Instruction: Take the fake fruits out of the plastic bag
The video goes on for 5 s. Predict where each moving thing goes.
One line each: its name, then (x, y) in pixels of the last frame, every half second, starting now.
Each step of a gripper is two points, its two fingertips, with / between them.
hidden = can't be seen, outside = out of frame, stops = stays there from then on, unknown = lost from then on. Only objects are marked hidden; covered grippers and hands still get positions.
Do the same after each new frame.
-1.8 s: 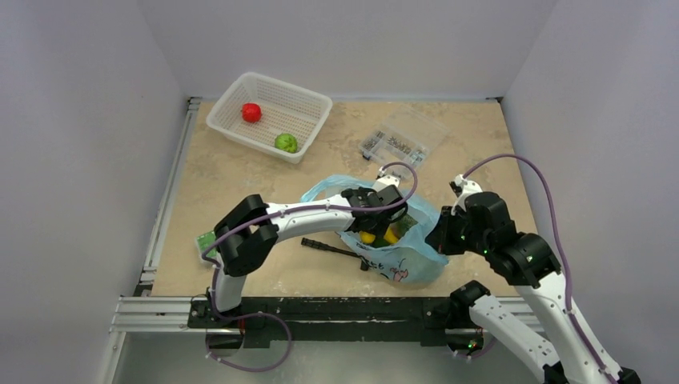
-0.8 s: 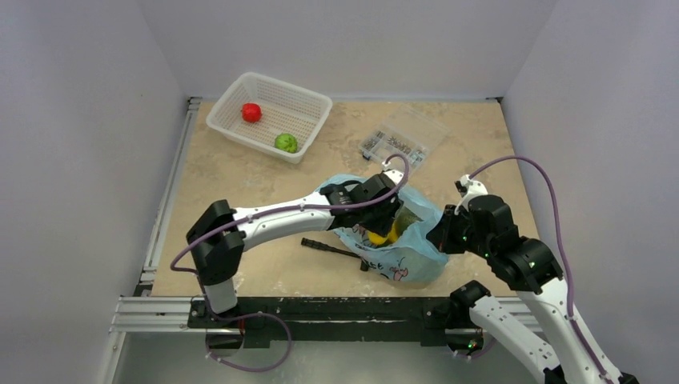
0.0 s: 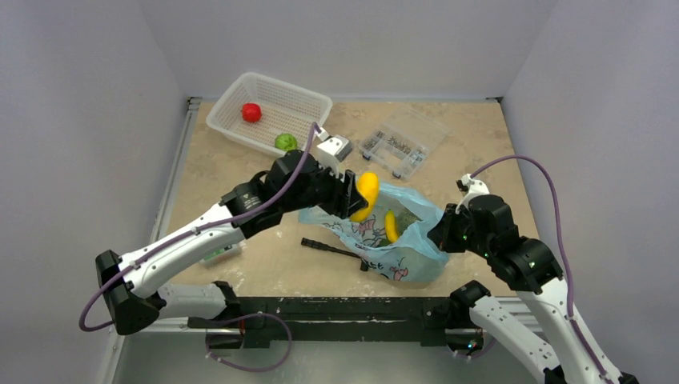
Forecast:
yellow mango: (366, 196) (297, 142) (294, 120) (294, 116) (292, 124) stops
yellow banana: (392, 227) (392, 227) (392, 227) (392, 227) (392, 227) (392, 227) (392, 228) (394, 230) (395, 235) stops
robot's left gripper: (354, 193)/(366, 201) (276, 145)/(291, 140) (285, 112)/(297, 104) (284, 117)/(294, 108) (278, 125)/(296, 106) (278, 109)/(301, 96) (348, 207)/(357, 221) (378, 225)/(388, 232) (382, 259)/(388, 264) (374, 254)/(386, 263) (383, 229)/(395, 235)
robot's right gripper: (429, 233)/(429, 233) (430, 234)/(430, 234) (430, 234)/(430, 234) (429, 234)/(429, 234) (429, 234)/(429, 234) (429, 234)/(429, 234) (428, 235)/(428, 235) (433, 240)/(433, 240) (446, 244)/(446, 244) stops

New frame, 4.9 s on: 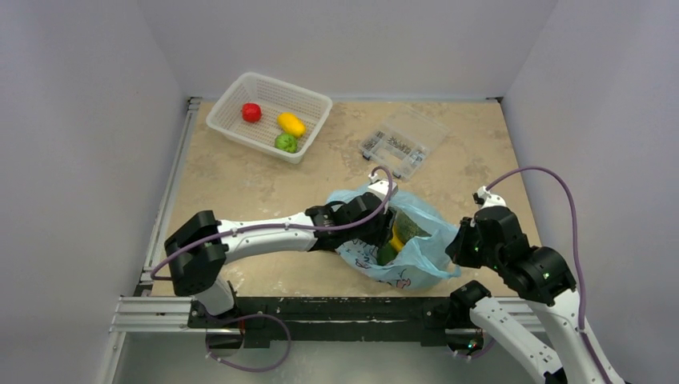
light blue plastic bag: (393, 238) (395, 233) (393, 233) (392, 232) (394, 232) (391, 232) (394, 234) (395, 236) (399, 235) (407, 233) (409, 235)
yellow banana: (396, 239) (396, 238) (394, 239) (392, 241) (390, 238) hidden (390, 242) (398, 237) (401, 230) (387, 226) (371, 206)
netted green melon: (408, 229) (411, 227) (411, 228) (412, 230) (411, 228) (411, 229) (410, 232) (413, 233) (421, 232) (426, 230) (426, 229)
robot's left gripper: (379, 230)/(391, 236) (383, 231)/(393, 235) (389, 234)/(399, 237) (393, 233)/(395, 234) (394, 227)/(394, 227) (384, 235)/(398, 240) (389, 240)/(397, 243) (399, 230)/(407, 233) (401, 227)/(409, 231) (382, 217)/(390, 222) (375, 197)/(380, 205)
robot's right gripper: (448, 249)/(448, 249) (449, 247)/(449, 247) (449, 247)/(449, 247) (449, 246)/(449, 246) (448, 245)/(448, 245) (448, 244)/(448, 244) (448, 244)/(448, 244) (448, 244)/(448, 244) (453, 239)/(453, 239) (469, 233)/(469, 233) (467, 231)/(467, 231)

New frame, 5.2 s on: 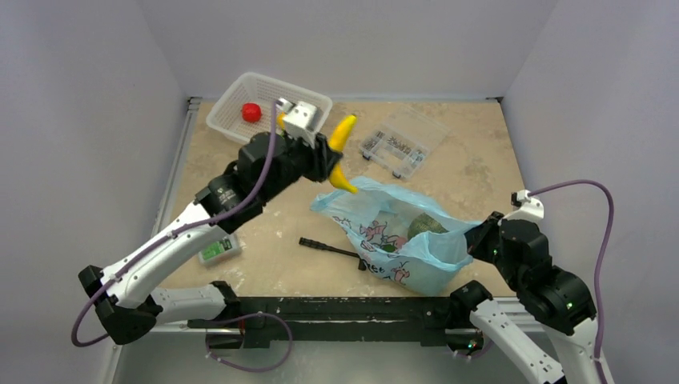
light blue plastic bag: (399, 233) (398, 233) (398, 233) (396, 232) (394, 226) (394, 219) (395, 211) (397, 209) (399, 210) (397, 208) (396, 205)
yellow banana: (338, 153) (302, 126) (277, 117) (274, 129) stops
netted green melon: (426, 230) (426, 230) (426, 230) (426, 228) (421, 222) (409, 213) (398, 204) (394, 200) (395, 200) hidden hidden
robot's left gripper: (332, 149)/(341, 153) (275, 115)/(282, 111) (263, 110)/(270, 104) (254, 127)/(275, 110) (283, 165)/(301, 152) (284, 184)/(298, 185) (369, 220)/(381, 239) (386, 220)/(406, 238) (388, 220)/(409, 237) (390, 223)/(412, 240) (390, 225)/(412, 242)
robot's right gripper: (467, 230)/(467, 230) (467, 230)/(467, 230) (468, 231)/(468, 231) (467, 231)/(467, 231) (448, 184)/(448, 184) (434, 140)/(434, 140) (450, 185)/(450, 185) (441, 202)/(476, 210) (459, 215)/(492, 231) (416, 217)/(442, 232) (417, 202)/(437, 215)

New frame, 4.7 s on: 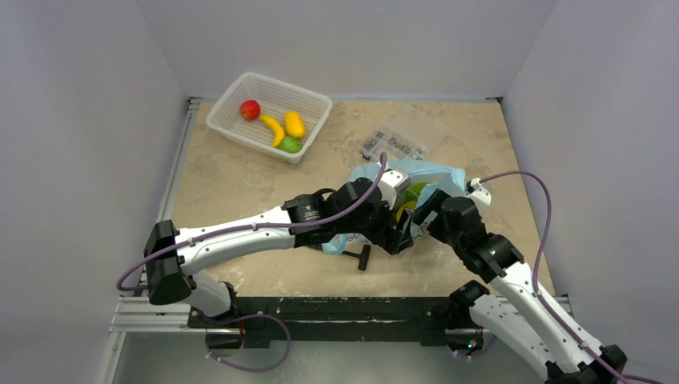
small yellow pear-like fruit: (405, 212) (406, 213) (407, 213) (412, 212) (417, 211) hidden hidden hidden (368, 206) (296, 140) (280, 137)
robot's left gripper: (390, 226)/(412, 242) (390, 226)/(412, 242) (391, 224)/(413, 237) (395, 229)/(414, 239) (401, 215)/(419, 227) (399, 212)/(418, 226) (402, 214)/(413, 223) (394, 220)/(405, 229) (357, 214)/(369, 223) (282, 150)/(297, 147) (267, 116)/(278, 109)
robot's right gripper: (416, 210)/(439, 225) (420, 199)/(431, 206) (429, 218)/(429, 218) (437, 252)/(437, 252) (427, 247)/(427, 247) (428, 242)/(428, 242) (427, 241)/(427, 241) (428, 241)/(428, 241) (430, 233)/(430, 233) stops

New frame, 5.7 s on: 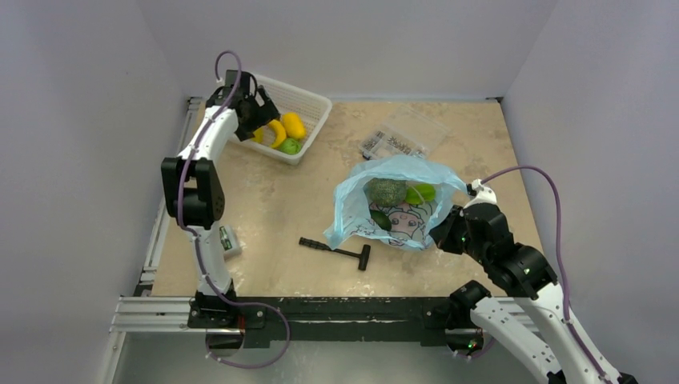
robot's left gripper: (255, 136)/(278, 120) (291, 161)/(314, 150) (313, 199)/(334, 205) (372, 218)/(391, 237) (386, 230)/(399, 242) (381, 224)/(394, 233) (374, 211)/(391, 221) (374, 222)/(385, 228) (391, 221)/(397, 224) (393, 216)/(399, 220) (385, 210)/(408, 223)
robot's right gripper: (432, 231)/(432, 231) (431, 231)/(431, 231) (430, 231)/(430, 231) (421, 243)/(421, 243) (419, 246)/(419, 246) (422, 239)/(422, 239) stops

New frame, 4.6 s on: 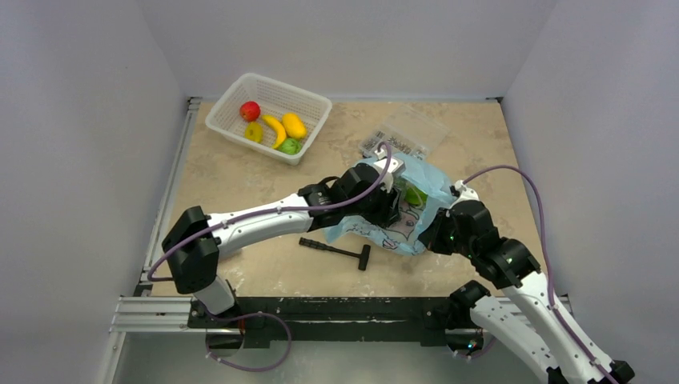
dark green avocado: hidden hidden (394, 216) hidden hidden hidden hidden (302, 147) (278, 123) (280, 120) (288, 130)
robot's left gripper: (390, 211)/(400, 218) (380, 209)/(404, 223) (391, 205)/(402, 210) (383, 213)/(402, 225) (383, 221)/(397, 230) (384, 214)/(399, 223) (379, 197)/(393, 209) (296, 142)/(309, 138) (272, 117)/(282, 106) (260, 122)/(280, 104) (269, 143)/(286, 127)

